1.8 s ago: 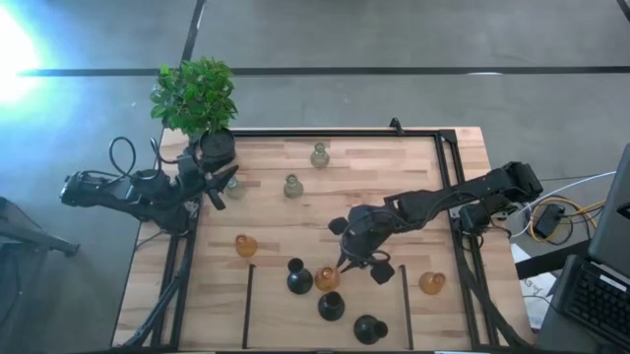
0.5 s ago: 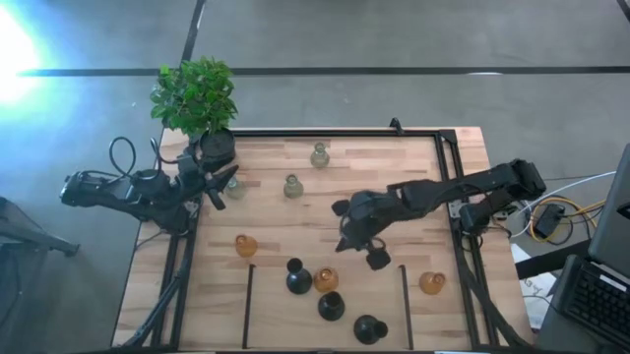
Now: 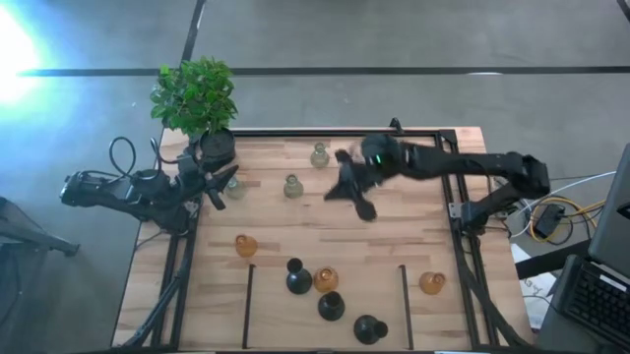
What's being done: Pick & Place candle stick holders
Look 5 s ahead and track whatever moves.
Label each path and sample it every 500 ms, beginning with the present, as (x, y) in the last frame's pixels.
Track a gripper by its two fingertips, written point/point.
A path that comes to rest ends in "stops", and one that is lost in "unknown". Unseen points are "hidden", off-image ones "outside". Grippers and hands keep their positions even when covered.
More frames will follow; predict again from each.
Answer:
robot's left gripper: (238, 160)/(244, 168) (238, 160)/(244, 168) (238, 160)/(244, 168) (238, 160)/(244, 168) (237, 156)/(242, 164) (227, 169)/(234, 175) (220, 186)/(225, 193) (229, 184)/(234, 190) (279, 171)/(284, 178) (308, 159)/(309, 167) (318, 149)/(321, 156)
robot's right gripper: (324, 199)/(324, 199) (325, 193)/(325, 193) (404, 169)/(404, 169) (401, 162)/(401, 162) (400, 127)/(400, 127) (396, 121)/(396, 121) (384, 126)/(384, 126) (386, 125)/(386, 125) (387, 125)/(387, 125) (387, 125)/(387, 125) (386, 130)/(386, 130)

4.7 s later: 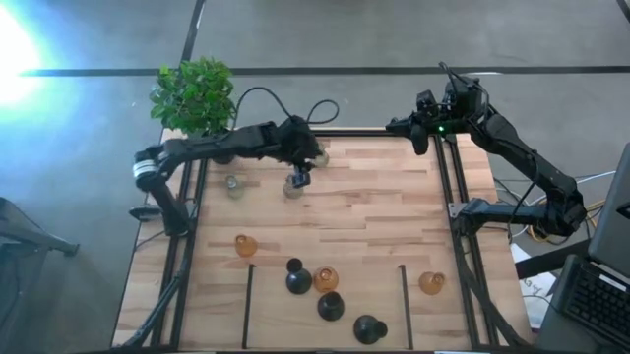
robot's left gripper: (313, 156)/(315, 164) (319, 149)/(323, 157) (317, 148)/(323, 164) (314, 149)/(320, 165) (315, 149)/(320, 166) (317, 146)/(322, 163) (314, 148)/(318, 165) (315, 149)/(319, 166) (316, 149)/(320, 166) (315, 153)/(320, 170) (310, 140)/(320, 151)

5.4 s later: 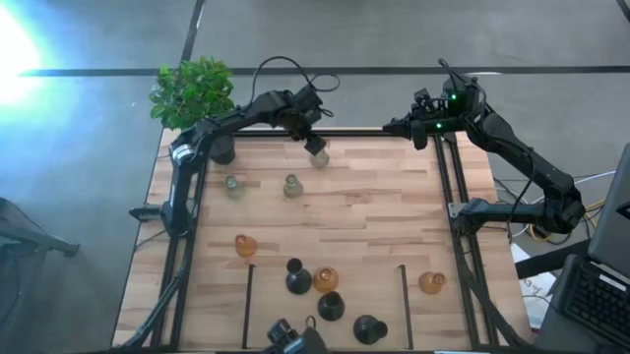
robot's left gripper: (303, 136)/(314, 145) (303, 137)/(314, 147) (307, 139)/(317, 149) (308, 140)/(317, 150) (308, 140)/(317, 150) (311, 143)/(320, 151) (310, 147)/(320, 155) (313, 144)/(322, 152) (310, 141)/(320, 149) (321, 154)/(327, 161) (315, 152)/(322, 163)

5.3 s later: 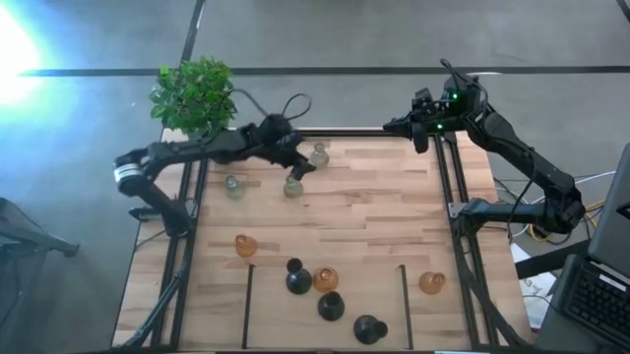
clear glass candle holder: (320, 155) (320, 155) (320, 155) (322, 155) (325, 154) (332, 154) (335, 155) stops
robot's left gripper: (307, 159)/(314, 167) (301, 146)/(308, 151) (311, 153)/(312, 153) (308, 151)/(308, 151) (319, 145)/(319, 145) (324, 145)/(324, 145) (328, 144)/(328, 144) (329, 152)/(329, 152) (321, 167)/(321, 167) (302, 158)/(302, 159) (301, 157)/(302, 157)
robot's right gripper: (383, 127)/(383, 127) (382, 132)/(382, 132) (382, 134)/(382, 134) (383, 139)/(383, 139) (383, 141)/(383, 141) (384, 144)/(384, 144) (384, 145)/(384, 145) (384, 144)/(384, 144) (371, 145)/(371, 145) (382, 119)/(382, 119) (375, 110)/(375, 110)

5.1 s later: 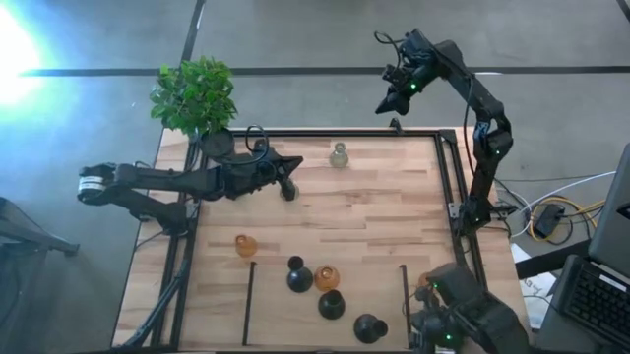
robot's left gripper: (301, 156)/(301, 157) (292, 154)/(295, 157) (290, 154)/(301, 167) (278, 173)/(288, 189) (274, 180)/(284, 194) (281, 183)/(291, 197) (293, 182)/(302, 196) (297, 178)/(306, 191) (291, 175)/(299, 186) (285, 171)/(293, 179) (288, 177)/(296, 185)
robot's right gripper: (375, 112)/(375, 111) (390, 131)/(390, 128) (399, 149)/(399, 146) (400, 153)/(400, 150) (398, 152)/(398, 149) (396, 148)/(396, 146) stops

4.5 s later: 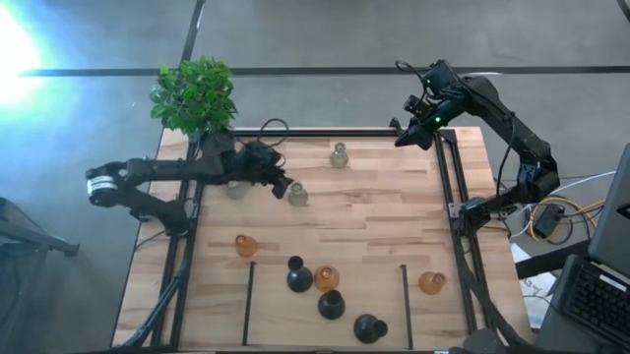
clear glass candle holder: (339, 155) (339, 155) (339, 155) (339, 155) (339, 155) (339, 155) (339, 155) (339, 155) (347, 162) (360, 170) (373, 177)
clear glass candle holder: (297, 195) (297, 195) (297, 198) (299, 197) (315, 182) (316, 155) (320, 142) (328, 139) (335, 146) (347, 157) (359, 160)
robot's left gripper: (285, 171)/(293, 179) (288, 177)/(296, 185) (289, 182)/(297, 190) (297, 184)/(299, 186) (309, 172)/(311, 172) (306, 140)/(308, 141) (313, 135)/(315, 135) (320, 135)/(321, 135) (327, 141)/(328, 142) (338, 151)/(340, 151) (360, 165)/(361, 166)

